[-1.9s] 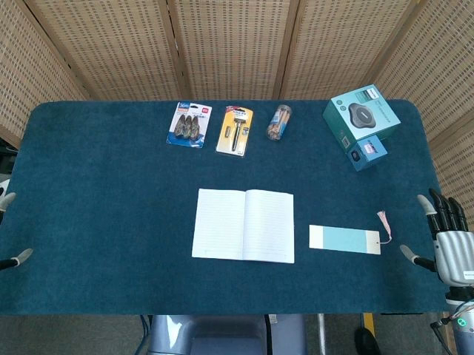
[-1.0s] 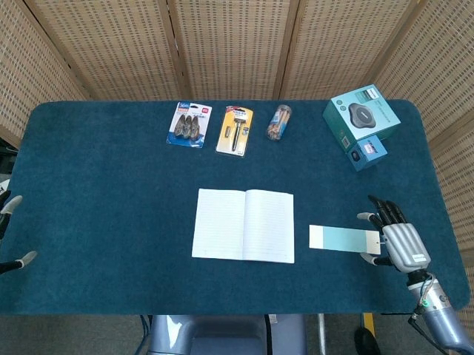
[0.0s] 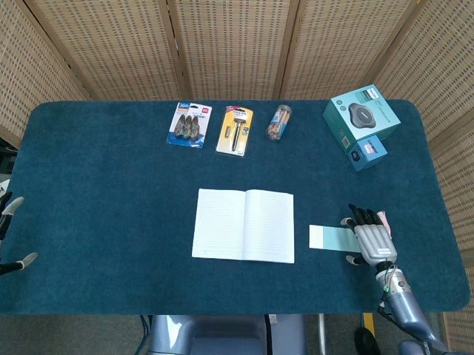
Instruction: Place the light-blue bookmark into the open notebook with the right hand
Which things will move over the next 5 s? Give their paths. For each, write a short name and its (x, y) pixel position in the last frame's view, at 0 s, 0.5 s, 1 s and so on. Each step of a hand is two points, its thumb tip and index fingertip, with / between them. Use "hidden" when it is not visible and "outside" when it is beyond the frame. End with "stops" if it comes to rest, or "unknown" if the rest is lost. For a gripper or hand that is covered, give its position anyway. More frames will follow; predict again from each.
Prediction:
light-blue bookmark with tassel: (345, 240) (345, 240) (345, 240) (345, 240) (345, 240) (345, 240) (344, 241) (344, 239) (344, 230) (334, 210) (291, 193)
left robot hand: (36, 254)/(22, 198) (37, 253)/(24, 197) (37, 253)/(24, 197) (38, 253)/(25, 197) (38, 253)/(25, 198) (38, 253)/(26, 198) (39, 254)/(26, 199) (39, 254)/(27, 199) (39, 254)/(27, 199) (41, 252)/(31, 197) (42, 247)/(32, 193)
right robot hand: (347, 257)/(342, 223) (347, 254)/(341, 221) (349, 253)/(343, 220) (349, 254)/(341, 223) (348, 254)/(341, 223) (348, 254)/(340, 224) (347, 254)/(339, 225) (346, 252)/(338, 224) (346, 244)/(338, 215) (336, 225)/(323, 199) (291, 211)/(272, 192)

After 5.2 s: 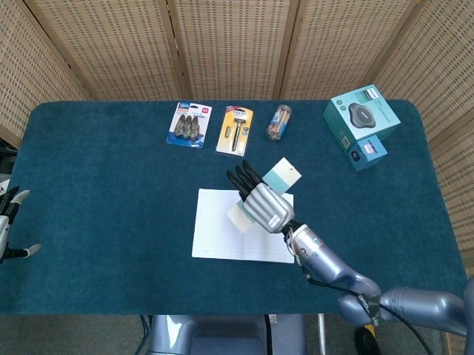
light-blue bookmark with tassel: (264, 195) (236, 209) (228, 218) (227, 221) (229, 221) (230, 225) (230, 225) (230, 225) (230, 225) (233, 225) (236, 224)
right robot hand: (263, 213)/(244, 199) (244, 218)/(220, 208) (243, 217)/(213, 215) (240, 218)/(208, 220) (242, 214)/(204, 225) (246, 210)/(205, 226) (242, 207)/(208, 209) (243, 209)/(217, 209) (247, 211)/(225, 214) (250, 212)/(231, 214) (254, 213)/(236, 214)

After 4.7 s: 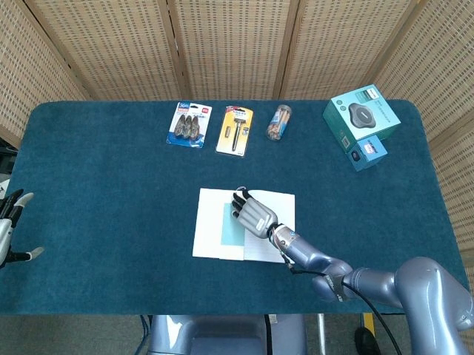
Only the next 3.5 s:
right robot hand: (252, 212)/(233, 214) (255, 213)/(237, 214) (254, 217)/(235, 218) (254, 225)/(234, 230) (253, 231)/(233, 240) (251, 229)/(231, 237) (250, 229)/(230, 237) (249, 227)/(228, 234)

